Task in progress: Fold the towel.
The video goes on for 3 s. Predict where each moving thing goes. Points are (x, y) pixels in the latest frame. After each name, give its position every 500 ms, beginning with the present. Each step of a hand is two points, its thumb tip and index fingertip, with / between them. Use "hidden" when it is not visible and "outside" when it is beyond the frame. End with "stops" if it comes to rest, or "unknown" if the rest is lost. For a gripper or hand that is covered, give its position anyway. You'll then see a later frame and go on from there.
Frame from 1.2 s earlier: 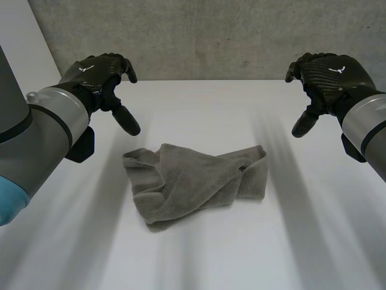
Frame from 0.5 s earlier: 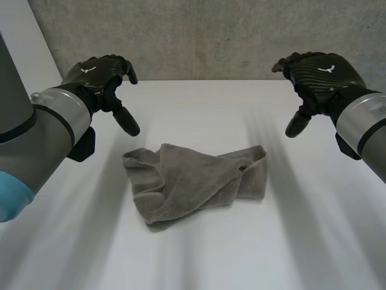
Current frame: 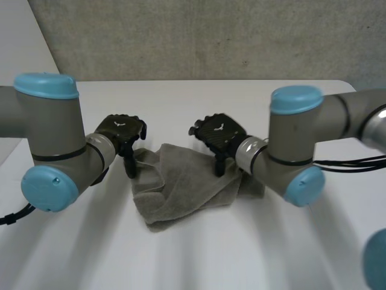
grey towel: (191, 182) (191, 182) (174, 64) (195, 152) (198, 170) (201, 167) (201, 168)
left hand: (132, 176)/(143, 138) (127, 180)/(138, 159) (99, 31)/(96, 17) (130, 146)/(133, 136) (98, 164)/(101, 155) (87, 166)/(88, 154) (83, 162)/(85, 150)
right hand: (219, 175)/(190, 134) (201, 181)/(183, 168) (250, 13)/(244, 2) (247, 179)/(229, 155) (277, 179)/(248, 125) (288, 165)/(270, 134) (296, 172)/(283, 158)

